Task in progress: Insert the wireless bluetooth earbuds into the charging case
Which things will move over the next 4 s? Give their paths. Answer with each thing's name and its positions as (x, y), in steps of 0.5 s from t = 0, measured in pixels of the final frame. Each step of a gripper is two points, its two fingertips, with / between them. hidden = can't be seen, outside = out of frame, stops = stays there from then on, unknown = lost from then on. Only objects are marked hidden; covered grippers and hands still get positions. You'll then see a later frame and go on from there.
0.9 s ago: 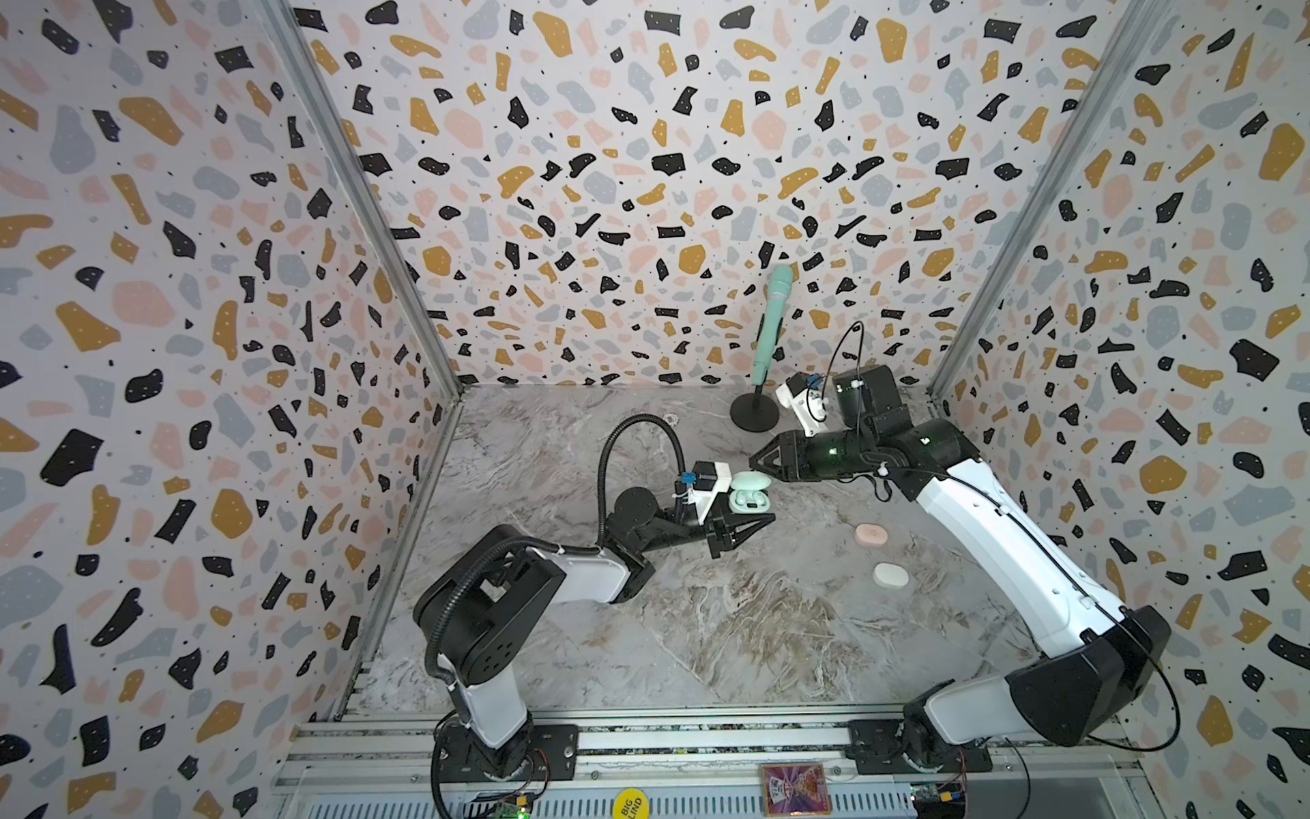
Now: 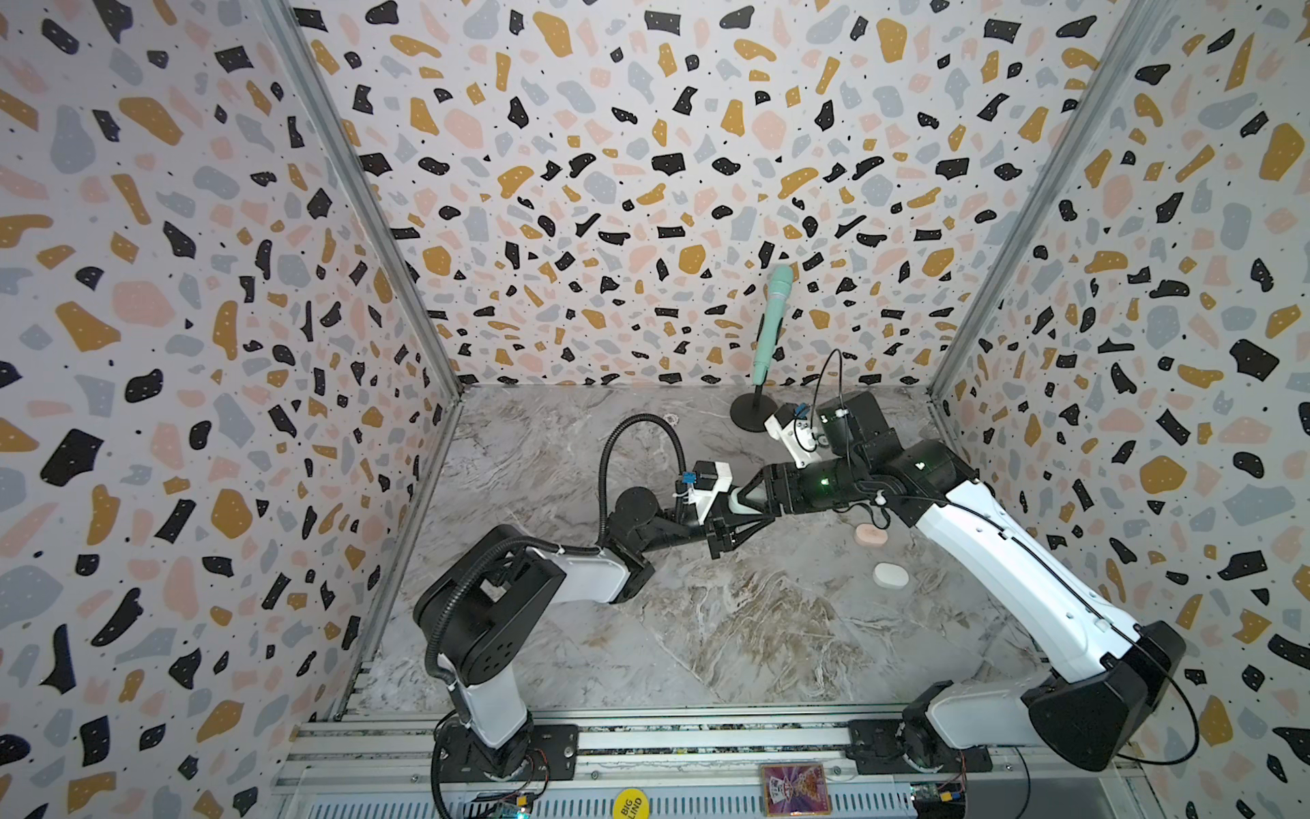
mint green charging case: (749, 495) (747, 495) hidden hidden hidden hidden hidden (837, 567) (837, 567)
robot's left gripper: (768, 497)/(775, 518) (767, 497)/(774, 517) (767, 498)/(774, 518) (765, 490)/(778, 529) (728, 504)/(758, 542) (710, 505)/(745, 539) (659, 491)/(703, 515) (554, 472)/(607, 479) (511, 497)/(568, 497)
robot's right gripper: (738, 499)/(766, 497) (728, 504)/(760, 501) (727, 506)/(755, 503) (731, 501)/(759, 499) (797, 528)/(825, 531) (821, 563)/(850, 570) (818, 562)/(856, 570) (833, 510)/(883, 515) (842, 509)/(892, 510)

